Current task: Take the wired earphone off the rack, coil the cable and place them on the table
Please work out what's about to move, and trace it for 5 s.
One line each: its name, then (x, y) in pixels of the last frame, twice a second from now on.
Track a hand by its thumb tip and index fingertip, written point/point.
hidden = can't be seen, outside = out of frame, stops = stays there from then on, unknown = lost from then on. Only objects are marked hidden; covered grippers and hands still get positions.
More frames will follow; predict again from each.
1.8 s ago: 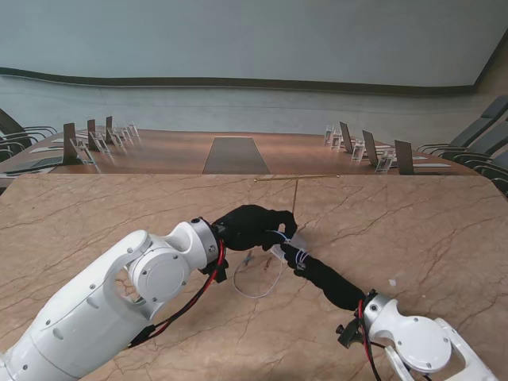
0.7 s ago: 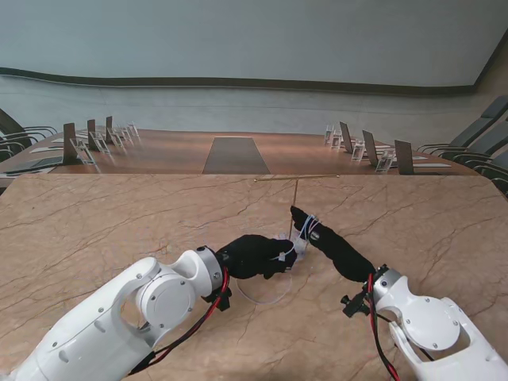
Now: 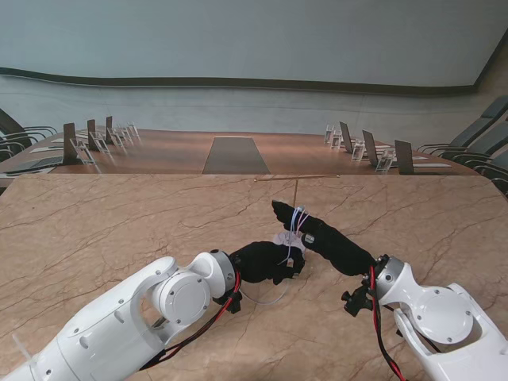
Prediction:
pink and blue wired earphones: (284, 250) (278, 252) (271, 256) (268, 260) (272, 262) (277, 263) (282, 262) (287, 258) (295, 256) (303, 246) (301, 239)
left black-gloved robot hand: (295, 272)/(300, 268) (294, 269)/(299, 264) (290, 252)/(295, 248) (287, 239)/(292, 237) (282, 234)/(287, 231) (280, 231)/(284, 229) (279, 231)/(284, 229) (282, 234)/(287, 232) (291, 248)/(297, 244) (297, 261)/(302, 256) (298, 272)/(303, 267)
right black-gloved robot hand: (306, 237)/(273, 202) (299, 254)/(253, 214) (291, 271)/(240, 235) (284, 282)/(238, 251) (280, 290)/(242, 263) (282, 285)/(252, 265) (286, 278)/(262, 261) (293, 271)/(275, 251) (308, 254)/(291, 231) (314, 237)/(296, 210) (311, 240)/(285, 206)

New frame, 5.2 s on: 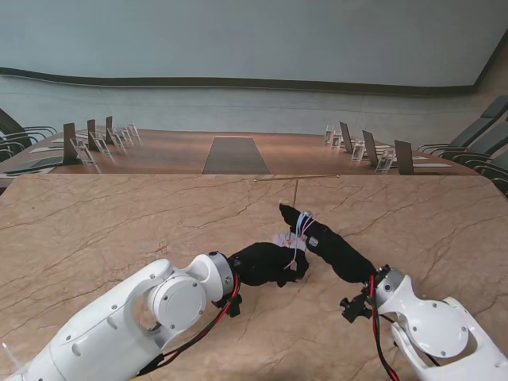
pink and blue wired earphones: (300, 237) (296, 237) (292, 239) (294, 238) (303, 234) (310, 232) (314, 234) (314, 239) (312, 242) (310, 246) (306, 244)
left black-gloved robot hand: (298, 276)/(303, 272) (300, 281)/(304, 276) (302, 282)/(305, 271) (298, 285)/(299, 265) (288, 287)/(290, 263) (275, 285)/(275, 259) (263, 277)/(262, 252) (257, 266)/(257, 244) (266, 259)/(266, 236) (279, 252)/(280, 229) (292, 251)/(295, 229)
right black-gloved robot hand: (310, 240)/(280, 205) (309, 244)/(274, 206) (306, 250)/(266, 211) (310, 248)/(268, 208) (321, 241)/(278, 199) (328, 241)/(288, 198) (329, 243)/(294, 203) (326, 246)/(296, 210) (321, 246)/(294, 215) (315, 245)/(292, 219) (312, 240)/(290, 215)

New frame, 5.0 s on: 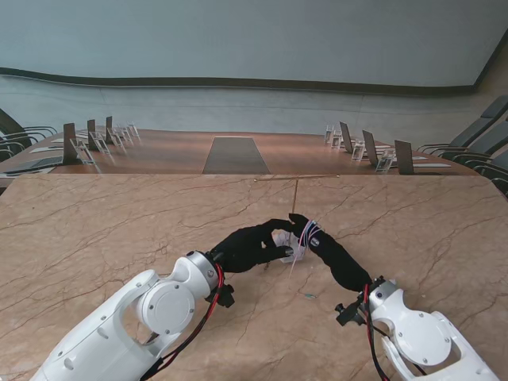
pink and blue wired earphones: (306, 244) (305, 238) (303, 235) (302, 231) (302, 227) (299, 225) (297, 223) (295, 225) (293, 226) (290, 224) (287, 223)
left black-gloved robot hand: (292, 251)/(295, 229) (300, 246)/(298, 225) (306, 244)/(299, 222) (309, 241)/(301, 220) (309, 239)/(302, 218) (302, 235)/(299, 216) (296, 230)/(296, 215) (292, 232)/(293, 217) (286, 233)/(289, 219) (281, 230)/(285, 216) (280, 228)/(284, 214)
right black-gloved robot hand: (312, 240)/(290, 215) (311, 235)/(288, 210) (310, 232)/(288, 206) (308, 228)/(285, 202) (306, 226)/(283, 199) (304, 225)/(282, 197) (301, 226)/(281, 196) (297, 230)/(281, 199) (290, 233)/(278, 203) stops

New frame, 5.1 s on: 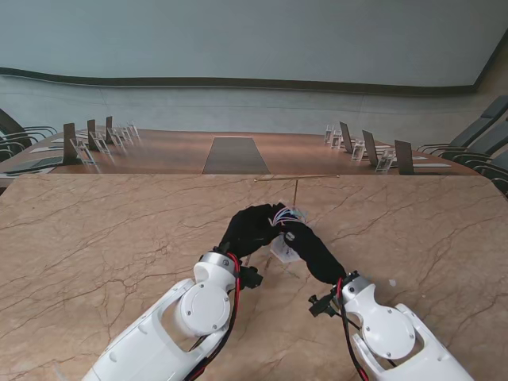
pink and blue wired earphones: (287, 222) (285, 222) (284, 225) (284, 227) (285, 226) (284, 226) (283, 225) (282, 228) (281, 232) stops
left black-gloved robot hand: (279, 227)/(283, 214) (276, 227)/(278, 214) (273, 227)/(273, 215) (272, 227)/(274, 216) (272, 226)/(275, 216) (271, 226)/(275, 217) (271, 226)/(275, 217) (269, 225)/(273, 218) (265, 224)/(270, 218) stops
right black-gloved robot hand: (287, 236)/(279, 204) (284, 234)/(276, 201) (281, 238)/(275, 203) (281, 237)/(275, 202) (281, 236)/(275, 201) (282, 236)/(276, 200) (282, 236)/(275, 200) (281, 241)/(275, 205) (281, 247)/(275, 213) (280, 253)/(272, 228) (285, 264)/(269, 248)

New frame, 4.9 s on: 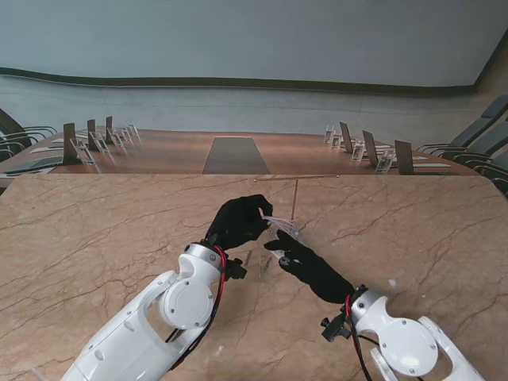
pink and blue wired earphones: (280, 235) (281, 238) (280, 243) (283, 252) (295, 265) (309, 277) (317, 281) (324, 283) (325, 284) (322, 285) (318, 285)
left black-gloved robot hand: (264, 221)/(268, 214) (265, 224)/(269, 217) (266, 229)/(270, 222) (272, 237)/(276, 231) (283, 250)/(289, 244) (298, 261)/(304, 255) (308, 267)/(314, 260) (314, 268)/(321, 260) (316, 266)/(323, 259) (313, 270)/(320, 266) (309, 275)/(317, 272)
right black-gloved robot hand: (281, 261)/(265, 246) (295, 271)/(278, 253) (308, 276)/(289, 255) (321, 272)/(303, 249) (331, 265)/(319, 242) (328, 267)/(317, 245) (321, 277)/(311, 251) (310, 287)/(307, 259) (304, 291)/(305, 264) (316, 283)/(311, 262) (325, 275)/(317, 261)

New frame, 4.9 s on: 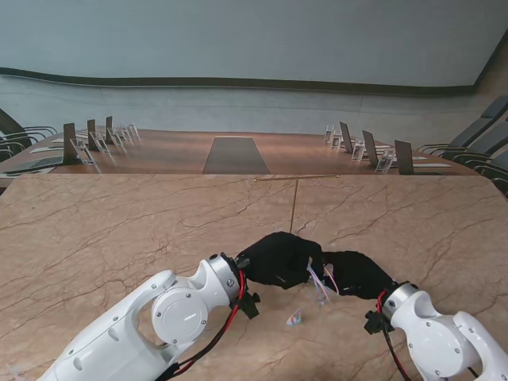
pink and blue wired earphones: (319, 285) (316, 287) (316, 288) (313, 288) (312, 288) (311, 288) (311, 289) (310, 289) (308, 287) (308, 281) (307, 276)
left black-gloved robot hand: (310, 273)/(318, 271) (304, 280)/(312, 275) (302, 283)/(310, 278) (300, 282)/(307, 278) (298, 283)/(306, 279) (297, 285)/(304, 281) (294, 286)/(302, 282) (294, 286)/(301, 282) (294, 281)/(301, 278) (295, 277)/(302, 273) (296, 273)/(303, 268)
right black-gloved robot hand: (325, 278)/(316, 261) (328, 267)/(320, 262) (325, 261)/(319, 257) (324, 260)/(317, 257) (324, 259)/(318, 256) (324, 257)/(318, 255) (323, 257)/(318, 254) (321, 257)/(317, 254) (313, 260)/(308, 256) stops

